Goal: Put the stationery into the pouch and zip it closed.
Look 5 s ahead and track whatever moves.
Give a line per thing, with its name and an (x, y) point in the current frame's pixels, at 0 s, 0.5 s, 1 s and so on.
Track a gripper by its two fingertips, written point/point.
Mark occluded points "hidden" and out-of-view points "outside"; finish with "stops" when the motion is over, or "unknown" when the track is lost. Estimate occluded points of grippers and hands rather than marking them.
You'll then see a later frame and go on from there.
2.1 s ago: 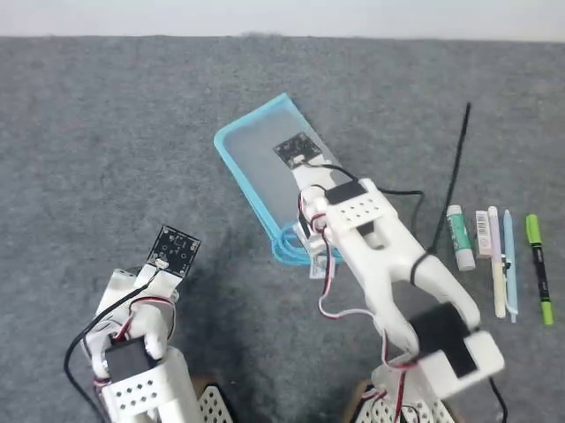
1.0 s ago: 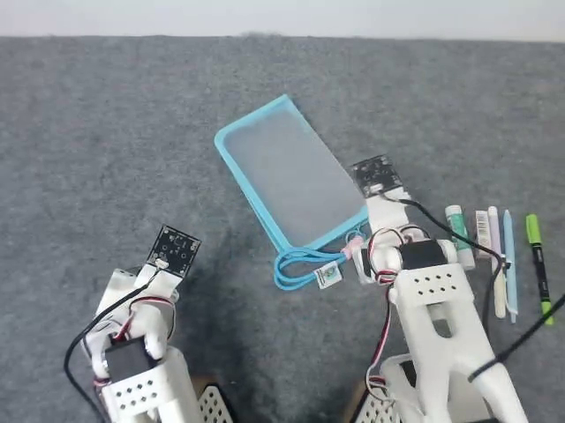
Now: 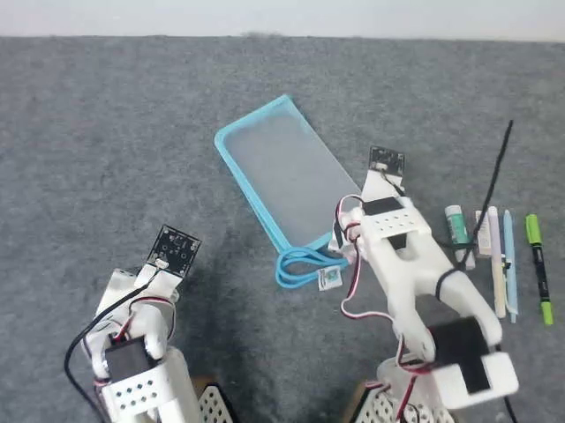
translucent pouch with blue zipper: (295, 175) (295, 175) (303, 182) (305, 173) (283, 173) (269, 169) (227, 178) (229, 192) (240, 194) (234, 200) (231, 201)
left gripper: (162, 257)/(170, 260) (162, 257)/(170, 260) (162, 257)/(170, 260) (158, 228)/(184, 229) (190, 206)/(229, 212) (227, 200)/(268, 213) (212, 205)/(255, 215) (174, 208)/(217, 213) (206, 226)/(249, 243) (235, 238)/(277, 262) (241, 235)/(282, 259)
right gripper: (348, 243)/(365, 246) (368, 246)/(376, 247) (396, 233)/(404, 231) (380, 198)/(388, 196) (339, 207)/(348, 202) (317, 200)/(327, 193) (279, 234)/(288, 226) (292, 258)/(299, 251) (302, 241)/(310, 235) (290, 252)/(298, 246) (289, 259)/(297, 252)

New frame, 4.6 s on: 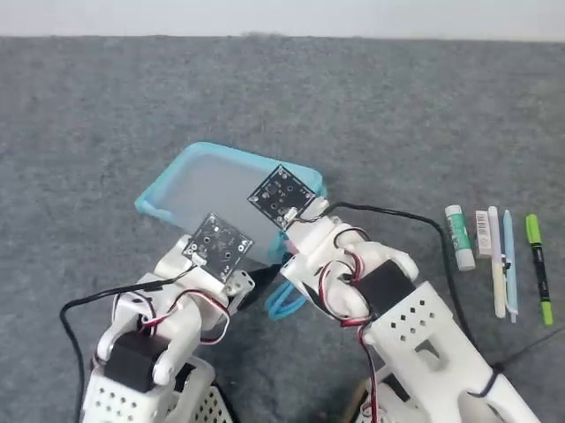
translucent pouch with blue zipper: (232, 201) (231, 201) (226, 183) (263, 181) (264, 179) (258, 179) (261, 174) (276, 179) (294, 187) (297, 193) (281, 192)
left gripper: (240, 240)/(282, 264) (241, 234)/(282, 258) (216, 219)/(257, 236) (201, 215)/(242, 228) (229, 232)/(269, 253) (224, 225)/(264, 244) (207, 213)/(249, 227) (208, 214)/(248, 228) (214, 218)/(251, 233) (217, 222)/(243, 234) (216, 226)/(224, 228)
right gripper: (287, 256)/(295, 249) (289, 259)/(297, 252) (301, 257)/(309, 250) (320, 253)/(328, 247) (301, 253)/(309, 246) (287, 259)/(295, 252) (297, 260)/(305, 253) (293, 270)/(300, 263) (284, 283)/(291, 275) (290, 283)/(296, 275) (322, 264)/(330, 257)

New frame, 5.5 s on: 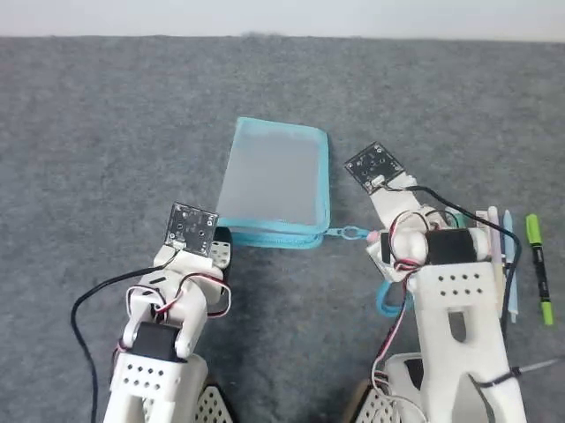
green and black highlighter: (539, 269) (539, 269) hidden (539, 269) (539, 269) (506, 251) (473, 234) (343, 249) (303, 276) (313, 234) (312, 199)
left gripper: (218, 226)/(226, 228) (214, 226)/(222, 229) (214, 226)/(222, 229) (214, 229)/(222, 232) (214, 229)/(222, 232) (214, 229)/(222, 232) (214, 229)/(222, 232) (214, 229)/(222, 232) (214, 229)/(222, 232) (227, 229)/(235, 232) (230, 226)/(238, 229)
right gripper: (378, 242)/(386, 236) (410, 270)/(427, 258) (494, 278)/(516, 268) (531, 278)/(553, 270) (536, 276)/(547, 273) (504, 259)/(514, 255) (471, 242)/(481, 236) (343, 257)/(351, 248) (305, 284)/(312, 274) (312, 240)/(320, 232) (309, 204)/(319, 197)

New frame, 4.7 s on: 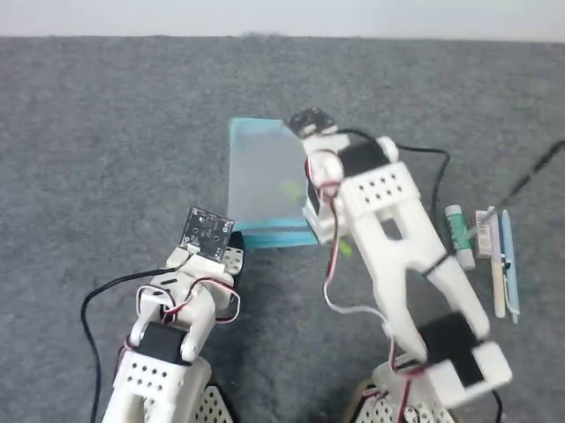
translucent pouch with blue zipper: (280, 182) (273, 177) (275, 181) (269, 183) (263, 186) stops
green and black highlighter: (317, 218) (306, 198) (301, 199) (299, 194) (297, 190) (296, 186) (296, 186) (298, 184) stops
light blue pen: (510, 265) (510, 265) (510, 265) (510, 265) (510, 265) (510, 265) (510, 265) (510, 265) (512, 264) (472, 266) (405, 271)
left gripper: (232, 228)/(240, 232) (229, 225)/(237, 227) (230, 226)/(238, 229) (220, 227)/(228, 230) (210, 228)/(218, 230) (201, 228)/(209, 231) (201, 228)/(209, 231) (205, 228)/(213, 231) stops
right gripper: (314, 222)/(323, 215) (305, 204)/(315, 195) (288, 210)/(310, 196) (358, 233)/(380, 220) (428, 256)/(450, 244) (487, 276)/(510, 265) (501, 278)/(524, 271) (503, 278)/(523, 272) (507, 274)/(521, 270) (469, 275)/(480, 271) (404, 280)/(413, 273)

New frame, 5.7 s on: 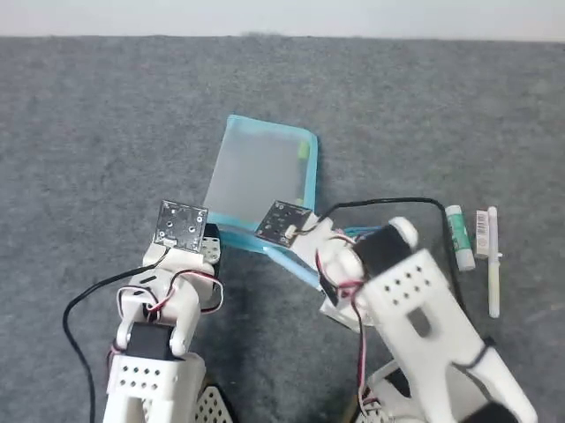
translucent pouch with blue zipper: (262, 188) (266, 182) (269, 178) (266, 178) (267, 179) (266, 179) (256, 174) stops
green and black highlighter: (301, 182) hidden hidden hidden (296, 165) (295, 165) (285, 162) stops
light blue pen: (311, 278) (311, 241) (311, 211) (308, 215) (304, 219) (304, 219) (294, 199) (287, 186) stops
left gripper: (207, 222)/(215, 225) (217, 222)/(225, 225) (225, 222)/(233, 225) (223, 222)/(231, 225) stops
right gripper: (312, 286)/(319, 277) (310, 247)/(318, 238) (307, 215)/(317, 207) (307, 217)/(321, 207) (326, 230)/(345, 214) (315, 258)/(330, 245) (293, 228)/(306, 216) (333, 223)/(350, 211) (439, 255)/(460, 244) (486, 278)/(508, 269) (487, 274)/(503, 268)

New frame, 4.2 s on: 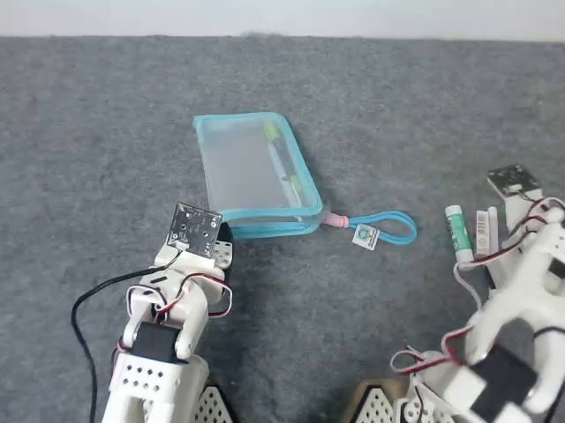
translucent pouch with blue zipper: (257, 174) (257, 174) (257, 174) (257, 174) (253, 173) (249, 171) (245, 168) (258, 177) (273, 182) stops
green and black highlighter: (283, 160) (283, 160) (283, 160) (283, 160) hidden hidden hidden (286, 163) (304, 168) stops
light blue pen: (285, 182) (285, 182) (285, 182) (285, 182) hidden hidden hidden (286, 182) (296, 187) stops
pink and cream pen: (493, 262) (493, 262) (492, 259) (364, 260) (320, 237) (297, 208) (275, 179) (258, 163) (282, 168) stops
left gripper: (219, 220)/(227, 223) (219, 220)/(227, 223) (219, 220)/(227, 223) (219, 220)/(227, 223) (218, 220)/(226, 222) (218, 219)/(226, 221) (217, 218)/(225, 220) (221, 224)/(229, 227) (227, 234)/(235, 237) (222, 233)/(230, 236) (222, 233)/(230, 236)
right gripper: (488, 273)/(509, 263) (485, 281)/(507, 273) (488, 269)/(500, 265) (363, 268)/(371, 259) (318, 243)/(326, 234) (292, 213)/(303, 203) (267, 182)/(279, 172) (330, 197)/(351, 184) (438, 233)/(459, 221) (466, 250)/(489, 238) (463, 249)/(485, 237)

